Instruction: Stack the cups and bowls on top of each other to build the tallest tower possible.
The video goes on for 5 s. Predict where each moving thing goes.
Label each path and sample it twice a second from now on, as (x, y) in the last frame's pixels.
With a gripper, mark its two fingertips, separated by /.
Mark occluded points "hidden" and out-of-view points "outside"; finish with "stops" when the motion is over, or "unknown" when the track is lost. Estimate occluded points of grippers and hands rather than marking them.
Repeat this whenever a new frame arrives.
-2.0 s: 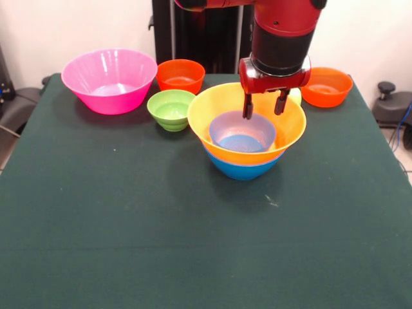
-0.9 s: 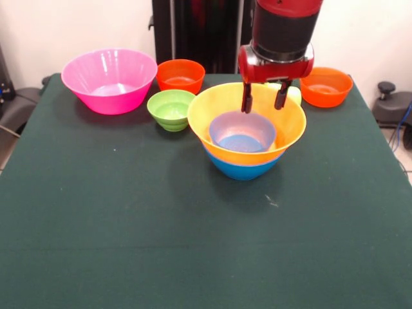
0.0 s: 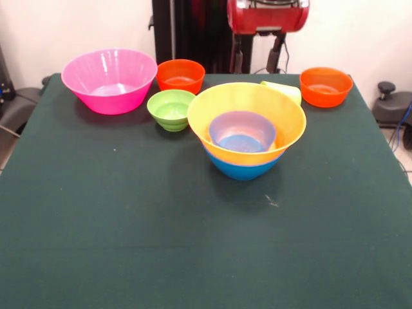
gripper: (268, 73)/(242, 74) (234, 58)/(206, 57) (159, 43)/(130, 41) (148, 45)/(122, 45) (159, 54)/(135, 55) (141, 55)/(117, 58) (112, 57)/(89, 62) (121, 69)/(100, 76) (120, 69)/(100, 76) (117, 65)/(95, 72) (99, 75)/(77, 83)

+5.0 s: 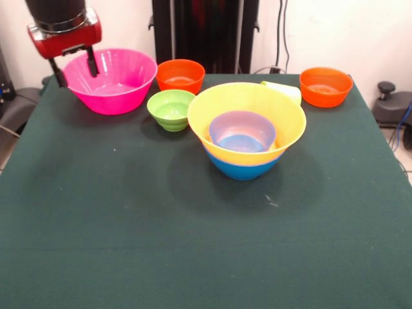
gripper: (89, 80)/(67, 88) (74, 77)/(52, 86) (83, 78)/(63, 87) (97, 88)/(79, 98) (100, 92)/(82, 102) (96, 90)/(78, 100) (87, 94)/(86, 95) (86, 95)/(86, 95) (82, 85)/(82, 85) (87, 87)/(82, 90) (93, 85)/(75, 94)

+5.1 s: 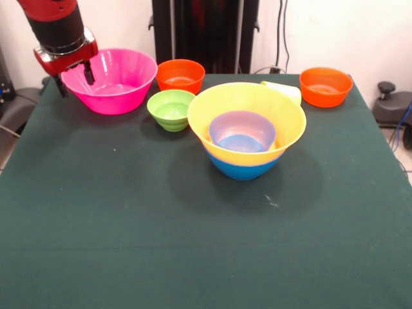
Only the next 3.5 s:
large pink bowl: (109, 81) (109, 81) (109, 81) (106, 75) stops
gripper: (93, 85)/(75, 94) (91, 85)/(73, 94) (81, 87)/(63, 95) (95, 106)/(79, 115) stops

